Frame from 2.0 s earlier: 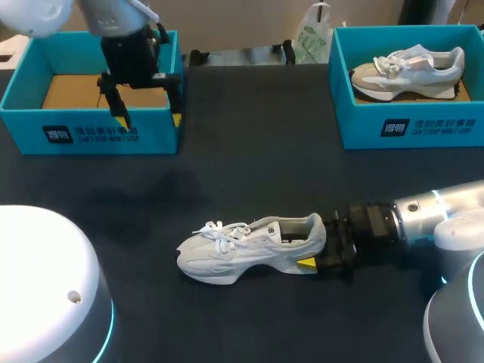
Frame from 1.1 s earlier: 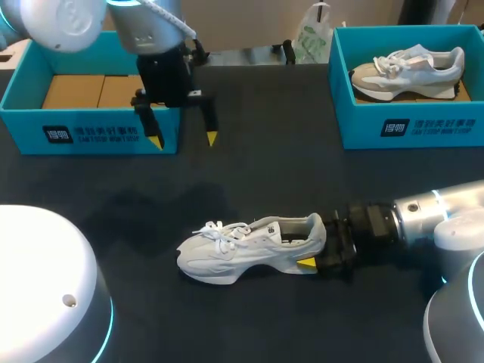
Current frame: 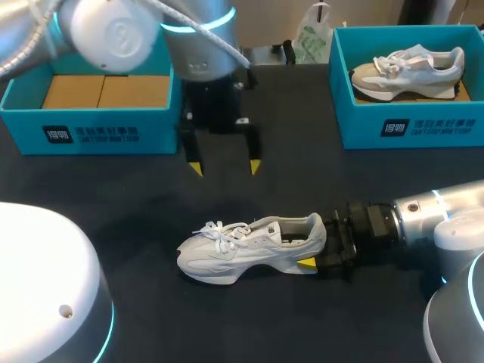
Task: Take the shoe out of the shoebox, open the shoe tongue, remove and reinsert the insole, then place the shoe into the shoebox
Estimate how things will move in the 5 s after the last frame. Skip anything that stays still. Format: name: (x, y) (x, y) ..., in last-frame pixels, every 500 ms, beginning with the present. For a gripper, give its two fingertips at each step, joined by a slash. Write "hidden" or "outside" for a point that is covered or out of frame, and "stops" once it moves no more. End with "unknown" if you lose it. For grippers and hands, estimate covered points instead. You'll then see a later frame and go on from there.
robot's left gripper: (204, 172)/(250, 170) (226, 182)/(272, 184) (233, 197)/(279, 197) (236, 202)/(280, 204) (246, 217)/(288, 220) (246, 225)/(285, 231) (246, 231)/(276, 238) (255, 231)/(263, 233) (247, 227)/(249, 227) (219, 230)/(221, 230) (202, 244)/(205, 244)

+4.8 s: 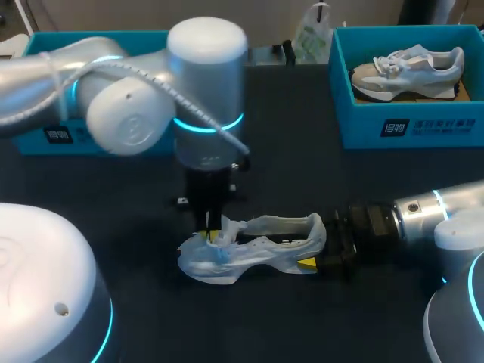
robot's left gripper: (207, 238)/(208, 238) (187, 248)/(208, 245) (201, 211)/(241, 205) (229, 194)/(237, 196) (243, 195)/(243, 196) (253, 202)/(253, 203) (257, 220)/(257, 220) (260, 221)/(260, 221) (266, 232)/(266, 232) (269, 234)/(269, 234) (273, 239)/(273, 240)

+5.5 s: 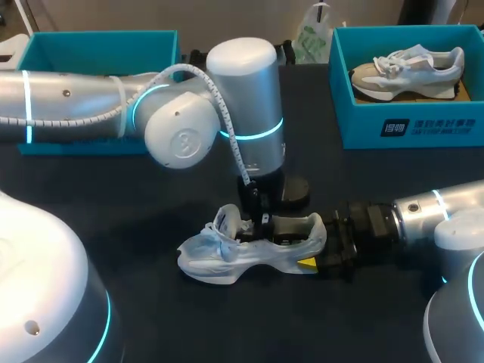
blue and black insole: (253, 253) (253, 253) (253, 253) (253, 253) (253, 250) (254, 245) (255, 241) (264, 235) (275, 231) stops
robot's left gripper: (268, 247)/(268, 248) (271, 250)/(270, 260) (272, 248)/(271, 262) (270, 245)/(270, 251) (273, 247)/(273, 249) (267, 238)/(267, 239) (266, 231)/(266, 232) (269, 224)/(269, 225) (292, 221)/(292, 223) (296, 213)/(300, 233) (291, 217)/(296, 233)

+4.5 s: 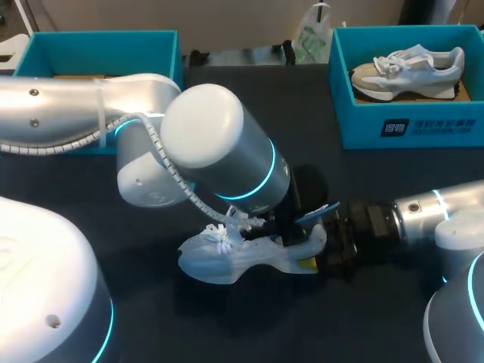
blue and black insole: (275, 231) (275, 231) (275, 231) (275, 231) (275, 231) (275, 231) (275, 231) (276, 229) (286, 220) (312, 195) (344, 157)
robot's left gripper: (296, 213)/(300, 233) (291, 217)/(296, 233) (290, 220)/(294, 229) (285, 214)/(297, 241) (285, 218)/(296, 242) (288, 220)/(298, 239) (290, 219)/(299, 236) (294, 224)/(296, 229) (306, 217)/(307, 219) (331, 187)/(333, 189) (367, 151)/(367, 153)

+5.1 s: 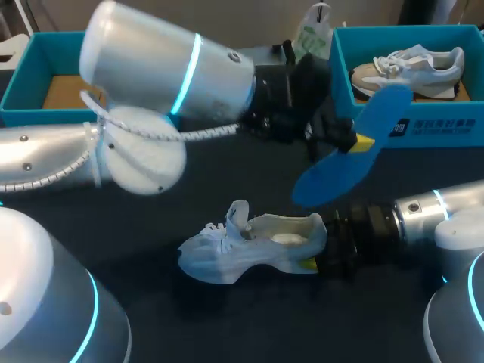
blue and black insole: (351, 150) (329, 128) (324, 110) (319, 101) (296, 106) (270, 99) (255, 101) (252, 104) stops
robot's left gripper: (369, 144)/(370, 146) (345, 116)/(345, 118) (335, 109)/(335, 111) (335, 90)/(335, 91) (308, 90)/(308, 91) (282, 85)/(282, 87) (264, 92)/(264, 93) (262, 95)/(262, 97) stops
robot's right gripper: (298, 263)/(294, 234) (298, 263)/(294, 234) (298, 263)/(294, 234) (298, 263)/(294, 234) (298, 263)/(294, 234) (298, 263)/(294, 234) (298, 263)/(294, 234) (309, 266)/(304, 232) (317, 263)/(314, 228) (313, 263)/(314, 227) (307, 257)/(318, 225)

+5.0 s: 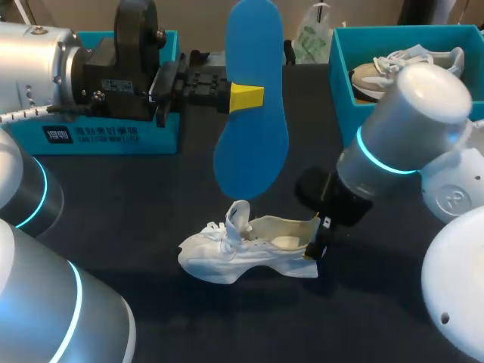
white sneaker: (253, 250) (253, 250) (253, 250) (253, 250) (253, 249) (253, 249) (253, 248) (252, 244) (247, 229) (250, 228) (252, 222)
robot's right gripper: (307, 257)/(318, 225) (305, 261)/(318, 227) (304, 257)/(316, 220) (295, 248)/(307, 211) (284, 240)/(293, 203) (277, 242)/(286, 207) (283, 238)/(289, 214) (285, 229)/(285, 228) (280, 227)/(281, 225) (282, 230)/(283, 228) (279, 230)/(281, 230)

